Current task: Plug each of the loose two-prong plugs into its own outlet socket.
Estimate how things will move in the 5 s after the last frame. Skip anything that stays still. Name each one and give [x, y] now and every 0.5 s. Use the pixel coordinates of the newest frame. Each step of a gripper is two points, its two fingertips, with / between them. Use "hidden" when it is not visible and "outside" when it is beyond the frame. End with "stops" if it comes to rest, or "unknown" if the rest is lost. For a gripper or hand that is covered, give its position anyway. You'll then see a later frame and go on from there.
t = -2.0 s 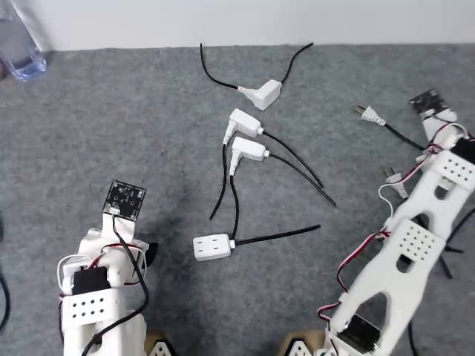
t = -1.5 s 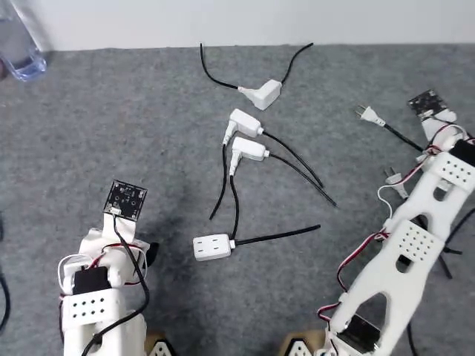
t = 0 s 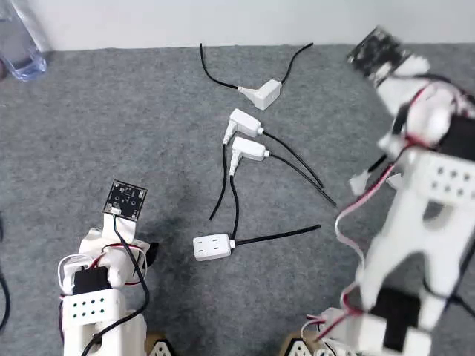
white two-prong plug with black cord: [387, 158] [392, 237] [397, 247] stops
right gripper: [402, 151]/[407, 145] [410, 234]/[413, 226] [414, 247]/[418, 240] [413, 251]/[424, 234] [380, 261]/[383, 239] [370, 267]/[367, 243] [366, 268]/[362, 246] [361, 264]/[358, 244] [361, 262]/[358, 244] stops

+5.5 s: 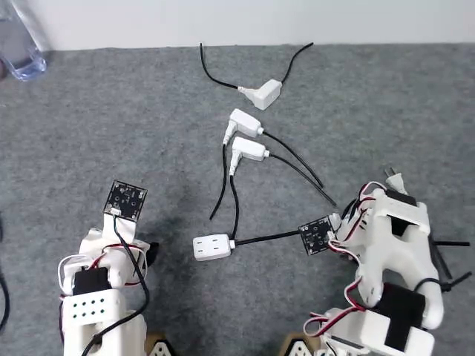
white two-prong plug with black cord: [396, 248] [394, 249] [391, 254] [381, 261] [363, 258] [348, 248] [333, 239] [331, 232] [326, 230] [312, 222] [311, 212]
left gripper: [131, 240]/[157, 244] [131, 240]/[157, 244] [131, 240]/[157, 244] [131, 236]/[159, 239] [145, 226]/[177, 230] [176, 220]/[212, 226] [208, 214]/[247, 222] [216, 206]/[256, 214] [214, 202]/[254, 209] [215, 202]/[254, 209] [215, 199]/[254, 206]
right gripper: [358, 259]/[355, 247] [356, 259]/[353, 247] [353, 259]/[351, 247] [342, 263]/[342, 250] [325, 265]/[323, 251] [308, 254]/[306, 240] [290, 243]/[289, 229] [288, 235]/[287, 222] [284, 237]/[282, 223] [271, 231]/[268, 218] [270, 224]/[267, 210]

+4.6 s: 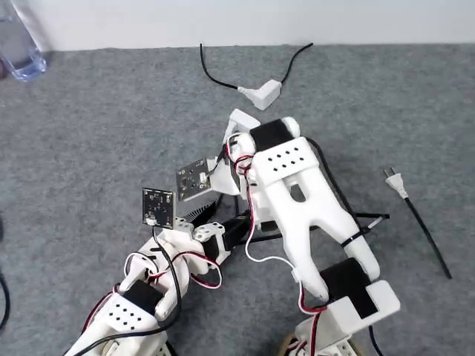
white two-prong plug with black cord: [309, 220] [312, 210] [314, 205] hidden hidden hidden hidden hidden hidden hidden hidden
left gripper: [215, 202]/[255, 209] [215, 198]/[254, 205] [215, 197]/[254, 203] [216, 201]/[257, 208] [216, 201]/[256, 208] [217, 202]/[257, 209] [144, 192]/[183, 194] [76, 217]/[114, 198] [33, 245]/[64, 216] [33, 245]/[63, 216] [37, 243]/[67, 213]
right gripper: [269, 229]/[266, 216] [270, 222]/[267, 209] [274, 219]/[271, 205] [277, 216]/[274, 203] [268, 220]/[265, 206] [274, 217]/[271, 203] [263, 221]/[260, 208] [228, 237]/[224, 224] [214, 238]/[210, 225] [210, 240]/[206, 228] [206, 247]/[202, 235]

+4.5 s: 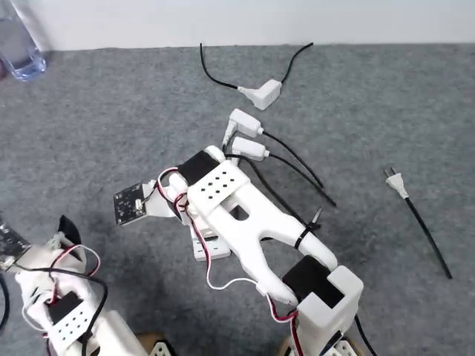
white two-prong plug with black cord: hidden hidden hidden hidden [246, 232] [285, 220] [347, 209] [381, 217] [390, 222] [393, 223] [393, 222]
white outlet socket with black cord: [239, 243] [239, 243] [239, 243] [239, 243] [239, 243] [239, 243] [239, 243] [239, 243] [239, 243] [239, 243] [248, 259]
left gripper: [33, 245]/[63, 216] [37, 243]/[67, 213] [40, 242]/[71, 211] [40, 242]/[71, 212] [40, 242]/[71, 212] [61, 230]/[95, 205] [125, 206]/[164, 196] [147, 233]/[183, 234] [142, 237]/[178, 235] [154, 242]/[189, 244] [194, 249]/[220, 252]
right gripper: [210, 240]/[206, 228] [206, 247]/[202, 235] [204, 253]/[199, 240] [207, 252]/[202, 239] [210, 250]/[205, 238] [246, 232]/[243, 219] [305, 212]/[304, 198] [335, 217]/[336, 202] [344, 222]/[345, 207] [348, 223]/[350, 208] [349, 223]/[350, 208]

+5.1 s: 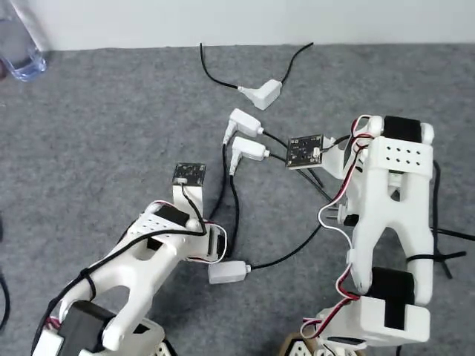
white two-prong plug with black cord: [393, 222] [393, 224] [394, 226] [397, 226] [395, 230] [391, 230] [358, 220] [335, 219] [323, 220] [322, 219] [320, 217]
white outlet socket with black cord: [251, 263] [251, 263] [251, 263] [251, 263] [248, 254] [245, 250] stops
left gripper: [203, 250]/[227, 254] [211, 255]/[232, 262] [215, 260]/[233, 270] [216, 266]/[230, 279] [212, 254]/[226, 263] [198, 235]/[215, 242] [203, 197]/[234, 197] [221, 182]/[255, 182] [235, 181]/[268, 180] [240, 189]/[272, 185] [240, 190]/[272, 184]
right gripper: [349, 223]/[350, 208] [348, 225]/[350, 210] [349, 226]/[351, 212] [352, 227]/[353, 212] [351, 231]/[353, 216] [348, 232]/[350, 217] [318, 209]/[324, 195] [295, 206]/[302, 192] [283, 207]/[289, 194] [282, 206]/[288, 193] [279, 204]/[285, 191]

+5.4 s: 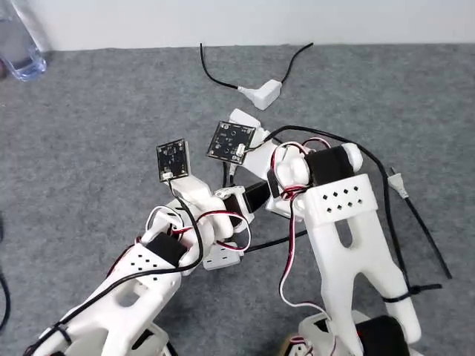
left gripper: [240, 189]/[271, 182] [240, 189]/[272, 182] [243, 192]/[276, 185] [242, 191]/[275, 184] [242, 191]/[275, 183] [240, 191]/[273, 184] [191, 197]/[223, 183] [95, 211]/[123, 182] [78, 227]/[109, 197] [72, 234]/[103, 203] [73, 234]/[103, 204]
right gripper: [278, 203]/[284, 190] [278, 203]/[284, 190] [293, 197]/[300, 184] [288, 199]/[294, 186] [284, 200]/[290, 186] [281, 200]/[287, 186] [275, 203]/[280, 190] [260, 214]/[261, 201] [231, 227]/[228, 214] [217, 246]/[213, 233] [215, 259]/[210, 247]

